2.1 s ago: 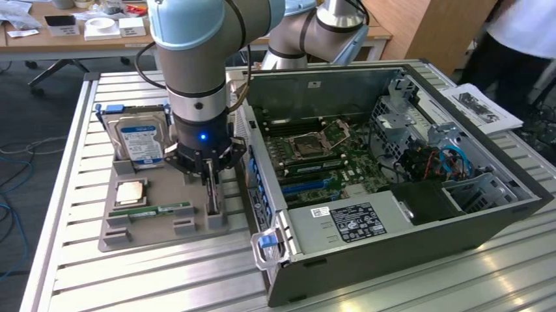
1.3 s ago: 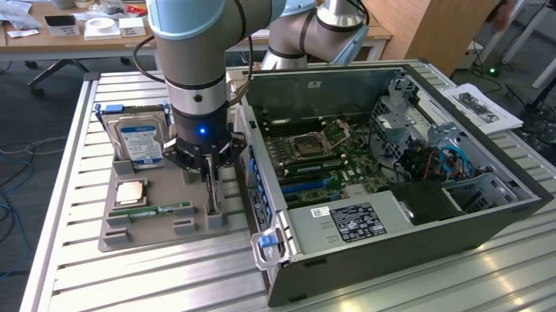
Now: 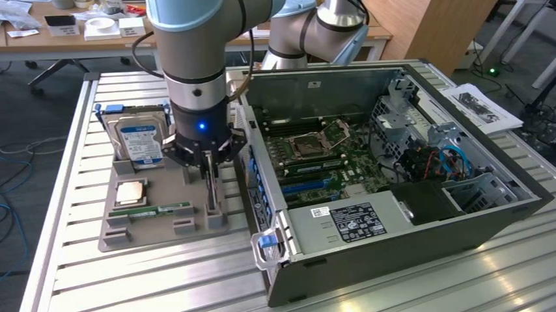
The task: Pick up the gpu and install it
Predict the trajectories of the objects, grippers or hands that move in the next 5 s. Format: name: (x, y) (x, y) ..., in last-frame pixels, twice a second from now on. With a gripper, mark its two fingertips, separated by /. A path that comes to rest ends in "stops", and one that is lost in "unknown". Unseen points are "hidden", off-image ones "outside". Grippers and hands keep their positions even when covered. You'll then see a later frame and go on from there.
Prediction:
graphics card: (211, 178) (210, 173) (210, 168) (209, 158) (208, 149) (207, 140) (206, 128) (205, 117) (204, 108) (203, 101) (205, 97)
gripper: (210, 174)/(200, 175) (210, 169)/(200, 170) (209, 164)/(199, 164) (209, 153)/(198, 154) (209, 145)/(198, 146) (209, 135)/(197, 136) (208, 125)/(197, 126) (208, 116)/(196, 117) (208, 108)/(196, 109) (208, 101)/(195, 101) (207, 94)/(194, 95)

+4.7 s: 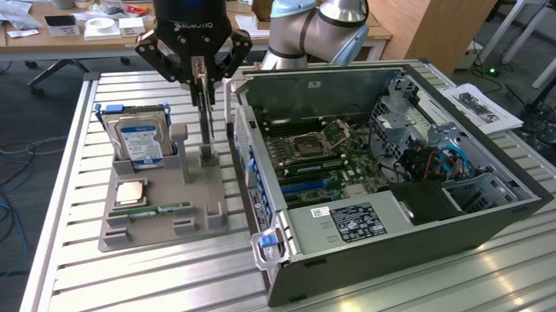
graphics card: (203, 98) (207, 97) (210, 96) (213, 95) (216, 94) (227, 93) (239, 92) (253, 91) (267, 91) (281, 90) (293, 90)
gripper: (207, 98)/(195, 99) (207, 94)/(194, 94) (207, 93)/(194, 94) (211, 93)/(198, 94) (218, 93)/(206, 93) (228, 92)/(216, 93) (239, 92)/(227, 92) (252, 91)/(240, 92) (266, 90)/(255, 91) (280, 89)/(269, 90) (292, 89)/(281, 89)

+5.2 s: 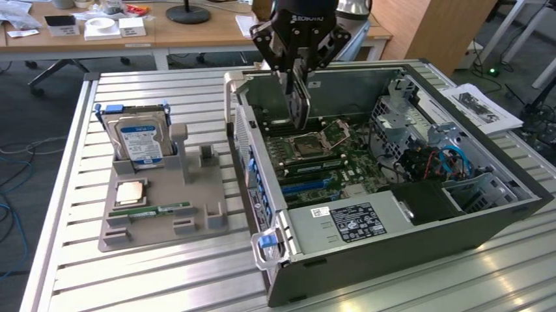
graphics card: (298, 89) (309, 89) (320, 88) (332, 87) (341, 86) (351, 85) (361, 85) (369, 83) (378, 82) (386, 81) (391, 81)
gripper: (296, 88)/(286, 89) (307, 88)/(297, 88) (318, 87)/(308, 87) (329, 86)/(319, 87) (340, 86)/(330, 86) (350, 85)/(341, 85) (360, 84)/(351, 85) (370, 84)/(361, 84) (380, 83)/(371, 84) (388, 83)/(379, 83) (396, 82)/(387, 83)

